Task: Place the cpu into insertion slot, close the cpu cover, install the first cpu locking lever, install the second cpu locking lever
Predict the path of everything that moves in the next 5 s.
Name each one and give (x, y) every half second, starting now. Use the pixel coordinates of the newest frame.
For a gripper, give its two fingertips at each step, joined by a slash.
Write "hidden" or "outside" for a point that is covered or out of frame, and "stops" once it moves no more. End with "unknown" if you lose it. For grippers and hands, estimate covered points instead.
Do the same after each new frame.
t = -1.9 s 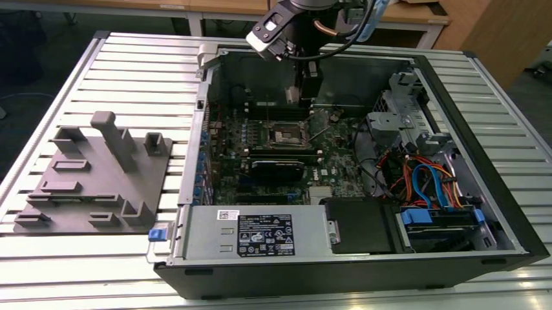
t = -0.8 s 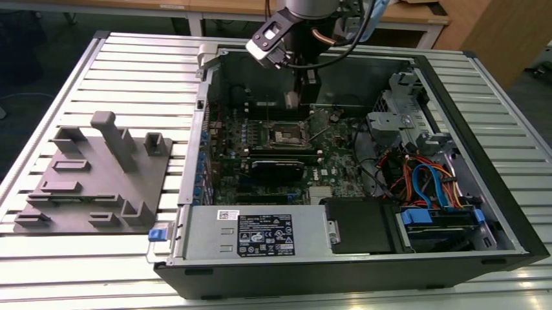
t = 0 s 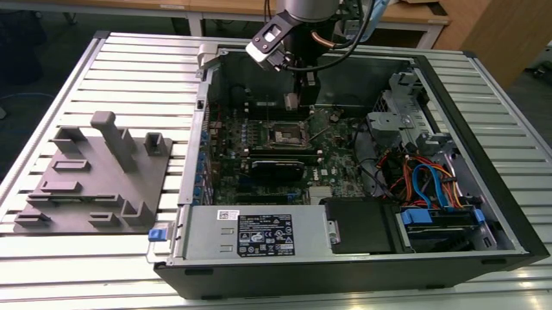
silver square CPU: (297, 102) (297, 102) (297, 103) (296, 105) (296, 108) (295, 112) (294, 114) stops
gripper: (301, 118)/(298, 102) (301, 118)/(298, 102) (300, 119)/(297, 103) (300, 122)/(297, 106) (299, 125)/(296, 109) (298, 129)/(295, 112) (296, 132)/(294, 116) stops

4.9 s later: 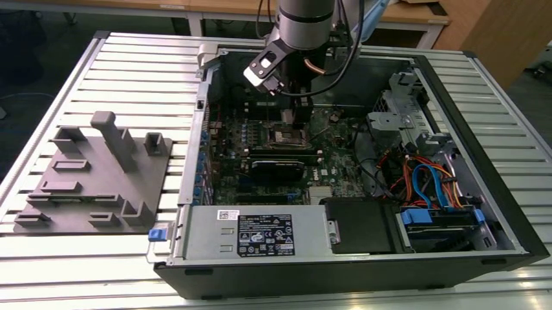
silver square CPU: (293, 116) (293, 118) (292, 120) (292, 124) (291, 126) (289, 128) (288, 129) stops
gripper: (296, 133)/(293, 117) (296, 134)/(293, 118) (295, 137)/(292, 121) (294, 140)/(291, 124) (293, 143)/(290, 127) (291, 144)/(289, 128) stops

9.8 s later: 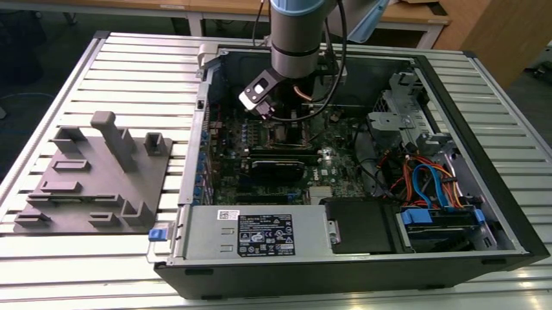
gripper: (289, 149)/(287, 133) (289, 149)/(287, 134) (289, 149)/(287, 134) (289, 149)/(287, 133) (289, 150)/(287, 132) (289, 149)/(287, 131) (289, 147)/(288, 130) (289, 146)/(288, 128) (289, 141)/(288, 130) (289, 136)/(289, 132) (289, 133)/(289, 133)

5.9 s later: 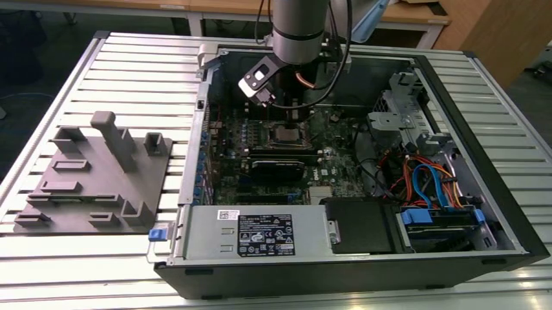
gripper: (289, 133)/(289, 133) (289, 133)/(289, 132) (288, 131)/(288, 131) (288, 127)/(288, 127) (289, 123)/(289, 123) (289, 121)/(289, 121) (289, 121)/(289, 121) (290, 121)/(290, 121) (291, 121)/(291, 121) (293, 119)/(293, 118) (295, 119)/(295, 119)

